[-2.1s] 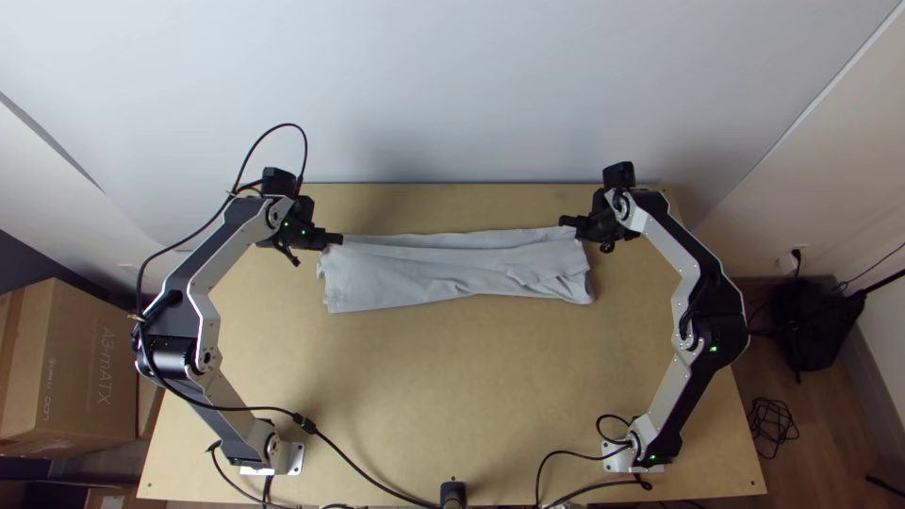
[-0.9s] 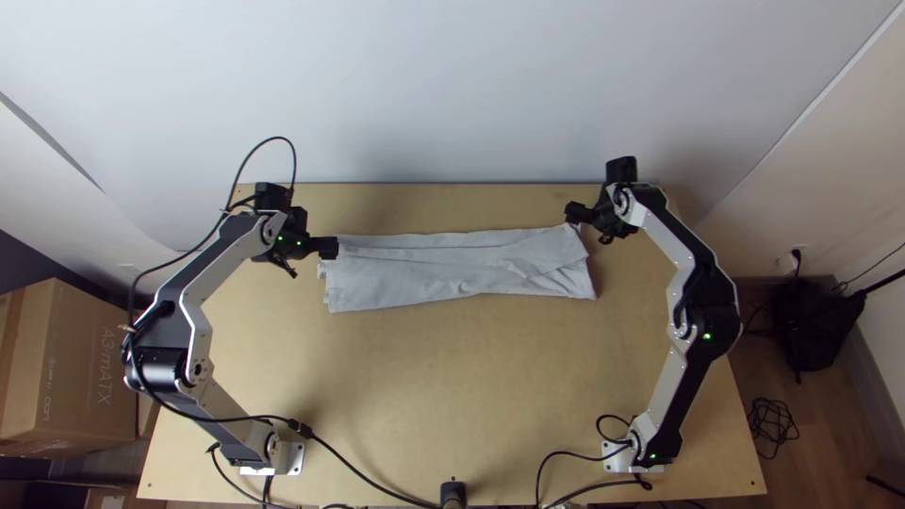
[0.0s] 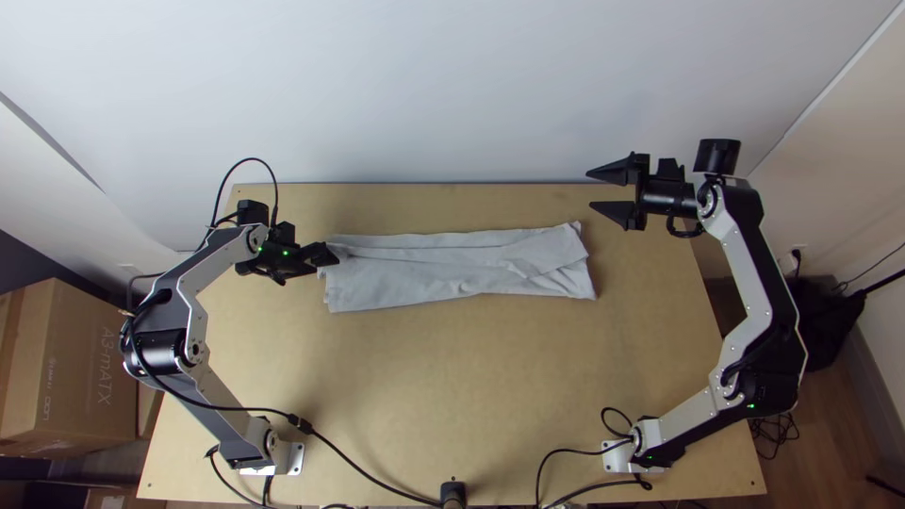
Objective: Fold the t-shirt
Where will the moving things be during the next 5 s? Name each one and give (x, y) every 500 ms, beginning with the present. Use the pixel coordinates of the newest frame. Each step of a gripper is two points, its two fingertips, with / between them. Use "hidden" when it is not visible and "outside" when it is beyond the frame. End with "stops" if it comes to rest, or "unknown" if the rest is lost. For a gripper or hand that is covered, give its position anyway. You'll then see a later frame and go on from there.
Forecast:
light grey t-shirt: (457, 266) (457, 266) (458, 266) (439, 268) (397, 268) (387, 263) (412, 262) (434, 263) (446, 264) stops
robot's left gripper: (316, 272)/(341, 262) (332, 270)/(358, 262) (348, 271)/(374, 264) (340, 277)/(366, 269) (273, 279)/(300, 267) (273, 242)/(305, 235) (332, 234)/(365, 231) (392, 238)/(426, 236) (432, 242)/(466, 241) (484, 240)/(517, 239) (435, 189)/(469, 181)
robot's right gripper: (583, 170)/(588, 203) (590, 163)/(593, 198) (593, 160)/(595, 195) (594, 162)/(596, 197) (591, 172)/(593, 207) (594, 172)/(596, 207) (612, 180)/(612, 215) (614, 200)/(614, 234) (609, 215)/(610, 248) (585, 235)/(594, 265) (511, 258)/(538, 274)

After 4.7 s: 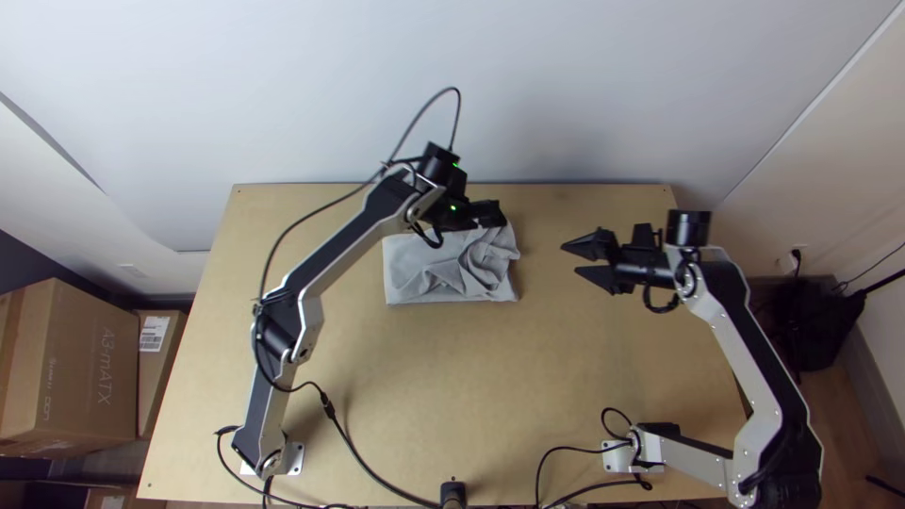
light grey t-shirt: (451, 264) (451, 264) (451, 264) (451, 264) (452, 265) (452, 266) (452, 266) (450, 267) (471, 257) (537, 238) (601, 230)
robot's left gripper: (478, 228)/(512, 225) (401, 177)/(436, 165) (351, 170)/(383, 153) (347, 169)/(380, 151) (345, 169)/(377, 151) (345, 169)/(377, 151) (329, 170)/(361, 149) (314, 164)/(345, 142) stops
robot's right gripper: (559, 244)/(574, 269) (485, 260)/(514, 270) (458, 266)/(488, 273) (453, 274)/(484, 277) (477, 279)/(509, 283) (508, 280)/(539, 288) (493, 235)/(519, 246) (473, 246)/(496, 258) (490, 244)/(511, 258) (571, 224)/(586, 246) (647, 224)/(656, 251)

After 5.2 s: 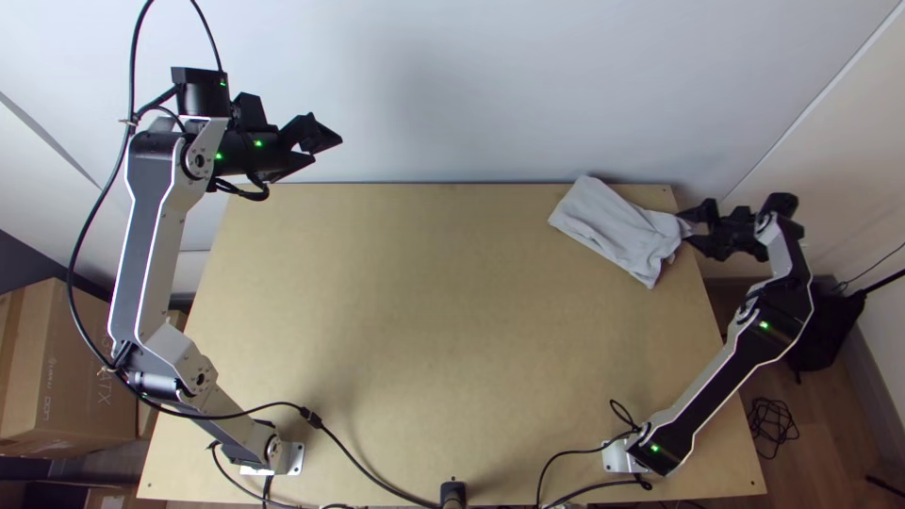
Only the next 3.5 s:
robot's left gripper: (315, 161)/(346, 139) (268, 131)/(298, 106) (125, 87)/(166, 56) (91, 189)/(138, 166) (149, 283)/(193, 265) (187, 309)/(229, 295) (207, 321)/(247, 307) (206, 321)/(247, 307)
robot's right gripper: (676, 209)/(684, 236) (746, 178)/(768, 204) (815, 40)/(872, 57) (791, 152)/(863, 155) (699, 263)/(759, 262) (663, 290)/(712, 289) (634, 302)/(671, 308) (634, 302)/(671, 308)

